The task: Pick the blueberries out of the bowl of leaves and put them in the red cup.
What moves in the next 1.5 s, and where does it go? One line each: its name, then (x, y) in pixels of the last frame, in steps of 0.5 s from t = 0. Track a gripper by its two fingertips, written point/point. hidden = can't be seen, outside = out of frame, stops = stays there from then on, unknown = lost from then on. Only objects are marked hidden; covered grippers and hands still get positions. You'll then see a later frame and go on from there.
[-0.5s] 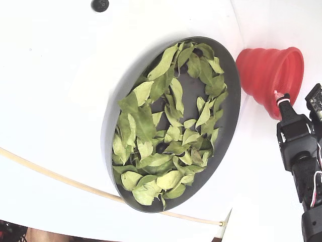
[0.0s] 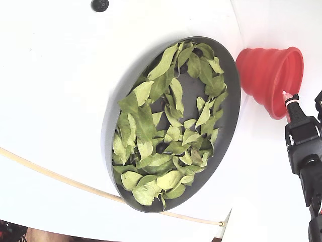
gripper: (290, 107)/(289, 101) (282, 107)/(281, 100) (267, 104)/(265, 97) (246, 102)/(244, 96)

